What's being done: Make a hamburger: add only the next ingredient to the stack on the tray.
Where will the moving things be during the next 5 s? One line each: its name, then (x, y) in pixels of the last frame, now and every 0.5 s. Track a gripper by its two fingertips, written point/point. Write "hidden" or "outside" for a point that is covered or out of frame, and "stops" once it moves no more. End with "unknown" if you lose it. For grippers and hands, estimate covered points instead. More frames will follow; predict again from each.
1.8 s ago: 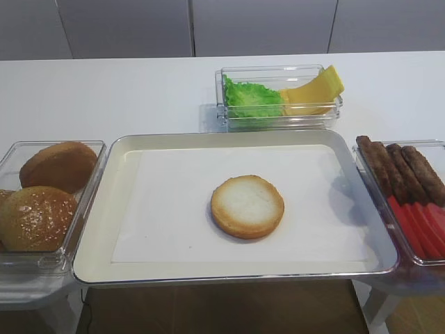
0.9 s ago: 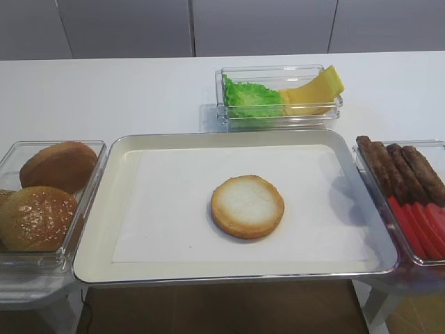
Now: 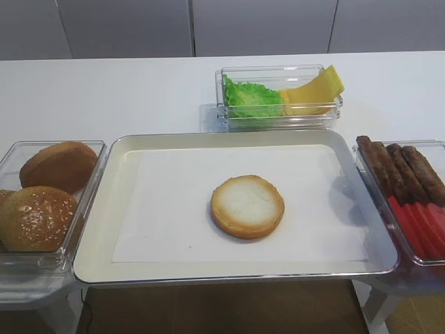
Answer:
round green lettuce leaf: (252, 99) (252, 99) (252, 99) (252, 99) (252, 99) (253, 99) (253, 99) (251, 96) (249, 93) (243, 86) (235, 78)
frilly green lettuce leaf: (251, 103) (251, 103) (251, 103) (251, 103) (251, 103) (251, 103) (251, 102) (249, 99) (247, 96) (241, 89) (234, 82)
robot's right gripper: outside outside (377, 30)/(418, 33) (271, 30)/(301, 34) (222, 59)/(247, 64) (221, 79)/(241, 83) (226, 81)/(238, 83) (231, 83)/(233, 84) (231, 75)/(233, 75) (234, 60)/(236, 60) (236, 60)/(237, 60)

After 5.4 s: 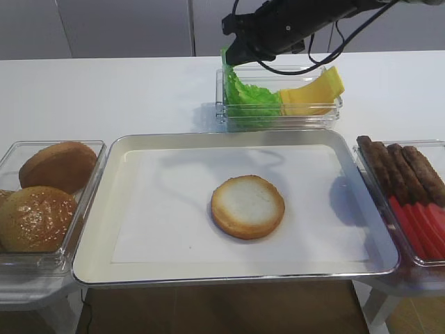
round green lettuce leaf: (233, 79) (231, 82) (230, 83) (229, 84) (229, 84) (229, 85) (234, 80) (246, 61) (262, 27) (305, 66) (305, 134)
frilly green lettuce leaf: (232, 82) (228, 84) (227, 85) stops
robot's right gripper: (229, 58)/(233, 58) (221, 53)/(243, 57) (215, 50)/(236, 56) (211, 57)/(232, 63) (211, 67)/(231, 73) (219, 71)/(223, 72) (228, 66)/(230, 66) (236, 32)/(238, 33) outside (302, 30)/(305, 30) (305, 105)/(308, 105)

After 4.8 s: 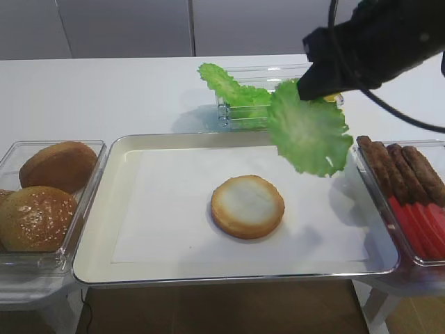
round green lettuce leaf: (309, 127) (298, 143) (291, 146) (277, 157) (269, 164) (254, 191) stops
robot's right gripper: (304, 91)/(306, 91) (292, 111)/(294, 111) (284, 115)/(286, 115) (268, 128)/(270, 128) (259, 139)/(261, 140) (244, 140)/(270, 146) (249, 137)/(283, 141) (350, 126)/(391, 121) outside outside outside

